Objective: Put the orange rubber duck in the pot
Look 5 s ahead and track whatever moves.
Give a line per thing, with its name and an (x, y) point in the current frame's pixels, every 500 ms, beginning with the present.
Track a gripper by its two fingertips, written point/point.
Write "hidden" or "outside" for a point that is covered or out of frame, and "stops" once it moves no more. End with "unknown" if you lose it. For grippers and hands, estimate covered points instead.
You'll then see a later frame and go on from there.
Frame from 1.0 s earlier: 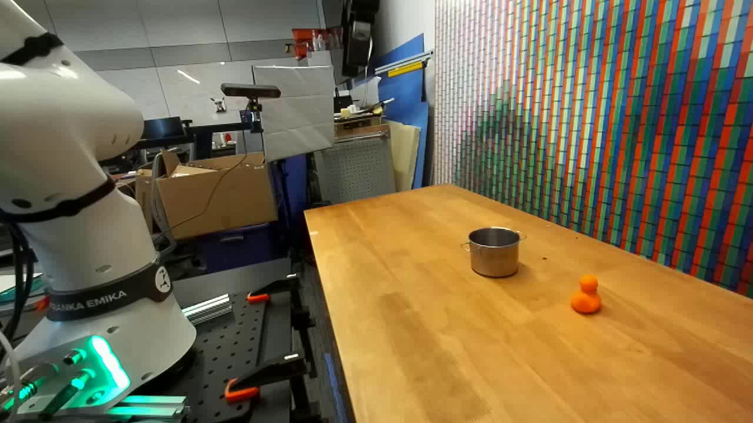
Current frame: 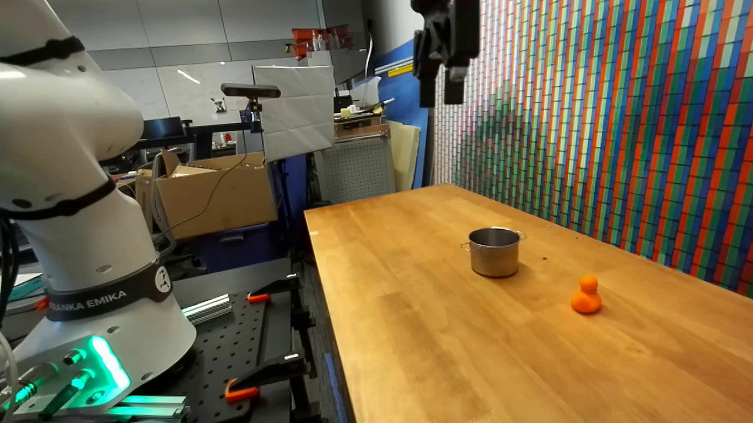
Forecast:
orange rubber duck: (586, 296) (586, 296) (586, 296) (586, 296) (586, 296) (586, 296) (579, 294) (548, 281) (537, 247) (516, 217) (498, 251)
gripper: (456, 105)/(430, 109) (543, 182)/(501, 170) (552, 219)/(505, 202) (596, 244)/(532, 230) (621, 285)/(554, 267) (638, 312)/(572, 293) (596, 312)/(553, 295) (555, 294)/(533, 285) (542, 263)/(522, 254) (521, 230)/(504, 222) (513, 227)/(486, 213)

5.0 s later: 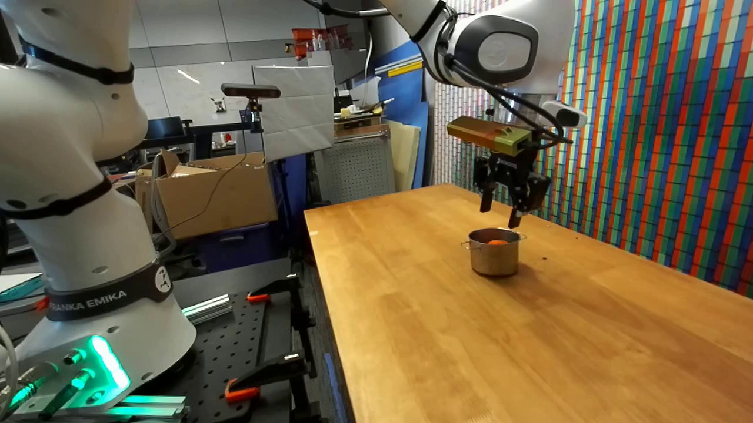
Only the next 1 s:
gripper: (513, 227)/(486, 213) (520, 220)/(482, 202) (529, 157)/(483, 149)

